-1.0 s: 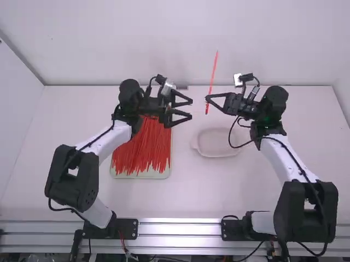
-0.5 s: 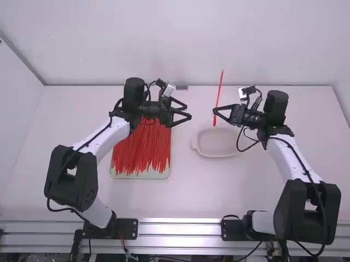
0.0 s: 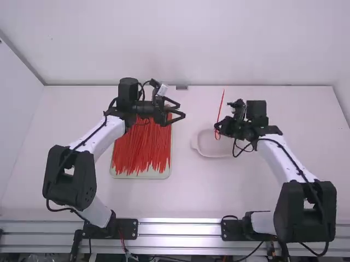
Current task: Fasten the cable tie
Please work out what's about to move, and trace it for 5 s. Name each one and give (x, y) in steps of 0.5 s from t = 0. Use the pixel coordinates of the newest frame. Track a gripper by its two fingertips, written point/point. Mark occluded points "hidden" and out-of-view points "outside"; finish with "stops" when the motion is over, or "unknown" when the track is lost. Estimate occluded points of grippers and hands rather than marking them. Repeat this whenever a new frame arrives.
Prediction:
red cable tie: (220, 117) (221, 125) (223, 132) (224, 140) stops
robot's left gripper: (180, 105)/(185, 115) (180, 105)/(185, 115) (179, 106)/(184, 115) (166, 105)/(173, 113) (159, 109)/(169, 118) (144, 102)/(157, 109) (133, 108)/(144, 113) (122, 131)/(127, 132) (116, 147)/(116, 147) (116, 153)/(116, 153) (114, 150)/(114, 150)
robot's right gripper: (215, 125)/(215, 125) (213, 133)/(213, 133) (204, 133)/(223, 138) (207, 128)/(227, 132) (211, 131)/(233, 135) (227, 126)/(247, 129) (247, 129)/(260, 130) (252, 138)/(257, 138) (250, 151)/(250, 151) (252, 150)/(252, 150) (252, 149)/(252, 149)

